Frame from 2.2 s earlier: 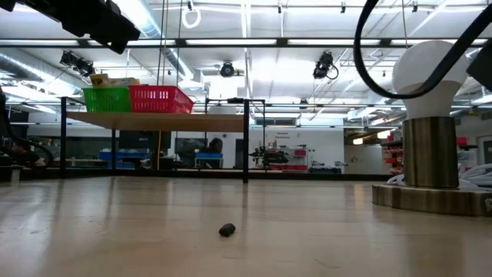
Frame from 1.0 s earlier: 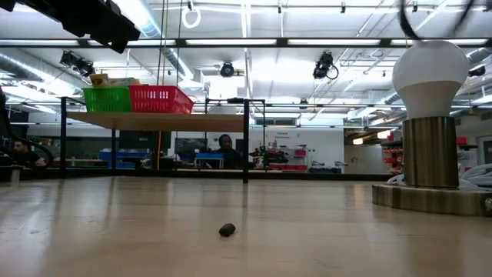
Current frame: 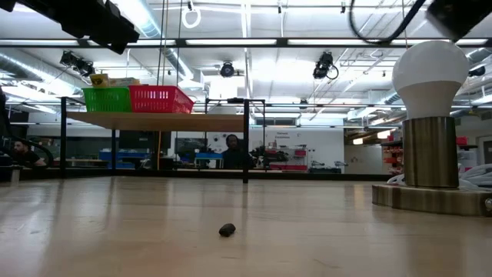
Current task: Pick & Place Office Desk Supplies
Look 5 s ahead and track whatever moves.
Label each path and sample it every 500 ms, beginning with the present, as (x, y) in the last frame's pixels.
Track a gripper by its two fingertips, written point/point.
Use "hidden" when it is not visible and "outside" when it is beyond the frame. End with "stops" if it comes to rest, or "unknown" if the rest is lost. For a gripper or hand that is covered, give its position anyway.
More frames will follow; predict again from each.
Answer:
black plastic basket with supplies: hidden hidden hidden hidden (488, 175) (439, 174) (368, 163) (366, 158) (384, 174) (399, 178) (334, 174)
brass lamp with white bulb: (432, 132) (428, 133) (428, 133) (428, 133) (428, 133) (423, 134) (406, 136) (402, 136) stops
robot's left gripper: (138, 37)/(137, 36) (137, 37)/(136, 37) (137, 37)/(136, 37) (137, 38)/(136, 37) (137, 38)/(136, 38) (136, 44)/(135, 43) (137, 46)/(136, 45) (137, 46)/(136, 45) (137, 46)/(136, 46) (140, 47)/(139, 46) (145, 18)/(140, 10)
robot's right gripper: outside outside outside outside outside (370, 175)/(370, 175) (293, 160)/(293, 160) (414, 163)/(413, 163) (484, 191)/(481, 191) outside (400, 168)/(382, 165)

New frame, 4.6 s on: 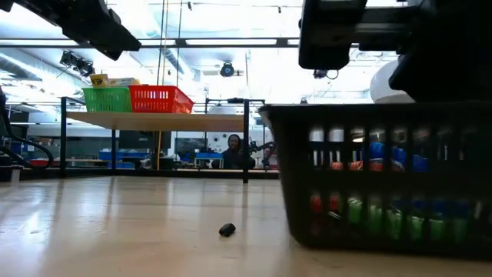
black plastic basket with supplies: (401, 178) (317, 172) (328, 174) (344, 174) (357, 174) (357, 174) (336, 158) (297, 148) (247, 146) (212, 76) (209, 50)
robot's left gripper: (140, 46)/(140, 45) (146, 21)/(138, 9) (174, 64)/(163, 22) (220, 109)/(228, 67) (247, 149)/(270, 126) (259, 151)/(287, 125) (258, 179)/(290, 157) (267, 177)/(285, 165) (261, 171)/(263, 171) (229, 112)/(230, 111) (217, 60)/(218, 59)
robot's right gripper: outside (409, 169)/(389, 167) (453, 166)/(376, 158) outside/(404, 148) outside/(461, 98) outside/(476, 90) outside/(464, 88) outside/(458, 86) outside/(457, 86) outside/(456, 86) outside/(457, 88)

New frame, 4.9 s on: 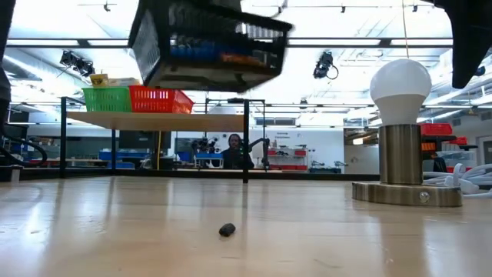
black plastic basket with supplies: (209, 46) (209, 67) (212, 82) (217, 93) (217, 103) (214, 103) stops
robot's left gripper: (221, 67)/(222, 66) (208, 65)/(209, 64) (210, 72)/(211, 71) (212, 88)/(213, 87) (208, 100)/(209, 99) (202, 103)/(205, 102) (205, 101)/(212, 98) (219, 81)/(227, 74) outside outside outside
robot's right gripper: outside/(457, 88) outside/(456, 88) outside/(458, 89) outside/(458, 89) outside/(463, 90) outside/(467, 91) outside/(470, 92) outside/(452, 88) (448, 2)/(363, 17) outside outside

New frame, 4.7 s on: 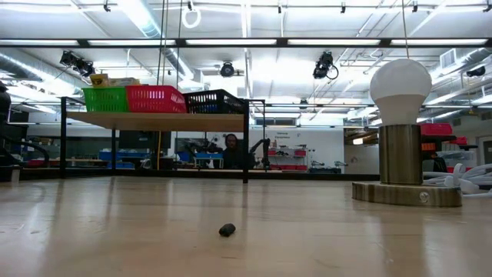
robot's left gripper: outside outside outside outside outside outside outside outside outside (131, 14)/outside (118, 32)/(96, 12)
robot's right gripper: outside outside outside/(435, 9) (439, 25)/(400, 39) (464, 28)/(423, 42) (447, 40)/(412, 57) (443, 44)/(410, 56) stops

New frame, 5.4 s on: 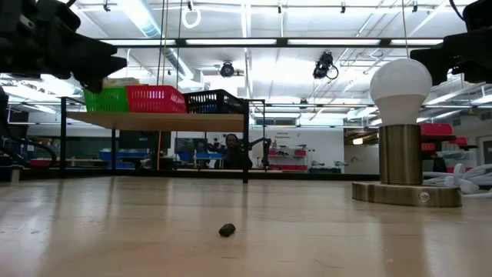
robot's left gripper: (126, 64)/(115, 53) (117, 57)/(102, 48) (112, 53)/(95, 45) (102, 49)/(81, 39) (129, 64)/(121, 59) (116, 51)/(101, 45) stops
robot's right gripper: (443, 44)/(410, 57) (443, 44)/(410, 57) (443, 44)/(410, 57) (442, 44)/(410, 56) (394, 66)/(380, 75) (389, 72)/(377, 80) stops

